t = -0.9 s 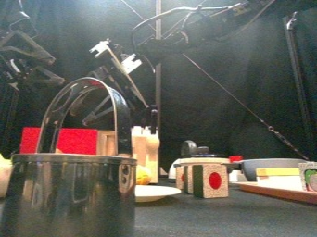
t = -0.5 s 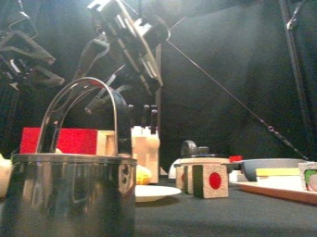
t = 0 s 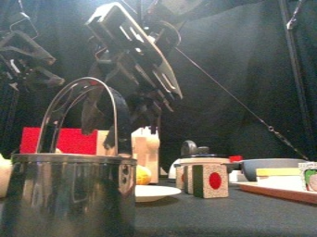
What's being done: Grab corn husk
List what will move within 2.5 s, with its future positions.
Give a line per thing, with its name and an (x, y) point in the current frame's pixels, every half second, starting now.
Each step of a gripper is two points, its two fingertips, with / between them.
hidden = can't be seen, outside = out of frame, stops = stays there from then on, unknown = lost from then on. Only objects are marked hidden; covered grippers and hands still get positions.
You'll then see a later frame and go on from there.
corn with green husk: hidden hidden (116, 186) (119, 186) (123, 186) (126, 187)
right gripper: (86, 133)/(108, 148) (89, 150)/(120, 164) (92, 167)/(131, 180) (100, 177)/(135, 187) (112, 181)/(136, 187) (119, 184)/(136, 188)

